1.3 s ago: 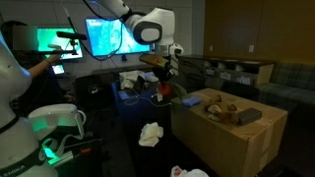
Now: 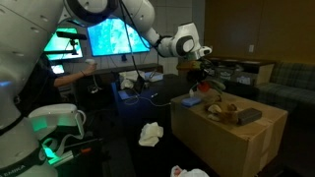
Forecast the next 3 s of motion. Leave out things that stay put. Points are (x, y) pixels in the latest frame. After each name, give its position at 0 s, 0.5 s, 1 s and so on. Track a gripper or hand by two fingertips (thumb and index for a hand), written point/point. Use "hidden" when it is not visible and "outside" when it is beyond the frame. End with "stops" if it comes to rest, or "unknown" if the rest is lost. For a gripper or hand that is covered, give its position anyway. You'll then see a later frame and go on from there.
red plush radish with green leaves: (210, 86) (220, 94) stops
human hand: (92, 62)/(96, 65) (90, 64)/(94, 66) (72, 54)/(76, 56) outside outside outside outside
gripper: (202, 85)/(201, 85) (212, 93)/(210, 93) (215, 89)/(206, 89) (212, 73)/(198, 73) (201, 63)/(187, 63) (186, 62)/(174, 61) (162, 65)/(152, 63)

